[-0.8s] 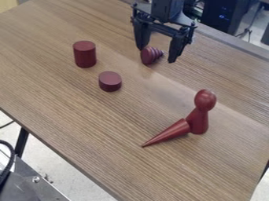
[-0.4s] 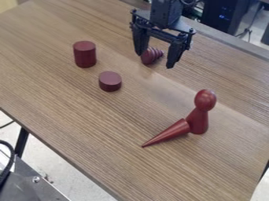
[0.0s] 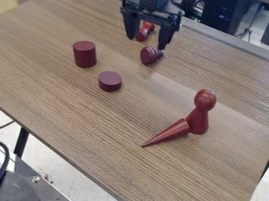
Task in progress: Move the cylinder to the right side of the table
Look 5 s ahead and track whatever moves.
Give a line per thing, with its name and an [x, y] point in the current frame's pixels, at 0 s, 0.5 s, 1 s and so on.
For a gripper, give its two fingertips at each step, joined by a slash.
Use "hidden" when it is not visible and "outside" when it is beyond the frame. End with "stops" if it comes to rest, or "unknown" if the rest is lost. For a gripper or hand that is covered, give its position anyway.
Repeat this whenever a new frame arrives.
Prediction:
tall dark red cylinder: [85, 54] [85, 54] [85, 54] [85, 54] [85, 54] [86, 54] [86, 54] [86, 55] [86, 57] [126, 32] [169, 48]
black robot gripper: [131, 39]/[161, 50] [113, 38]/[143, 46] [95, 36]/[125, 43] [77, 35]/[107, 40] [67, 38]/[97, 41] [67, 43]/[97, 45] [72, 48]/[100, 48] [73, 50]/[99, 51] [74, 53]/[99, 54] [114, 22]/[141, 29] [157, 37]/[184, 48]

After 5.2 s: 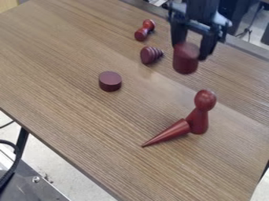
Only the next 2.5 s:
tall dark red cylinder: [186, 58] [182, 82] [176, 93] [178, 92] stops
black robot gripper: [175, 48]/[201, 60] [172, 72]/[197, 85] [166, 83]/[190, 96] [168, 73]/[193, 88] [169, 31]/[198, 45] [143, 17]/[172, 28]

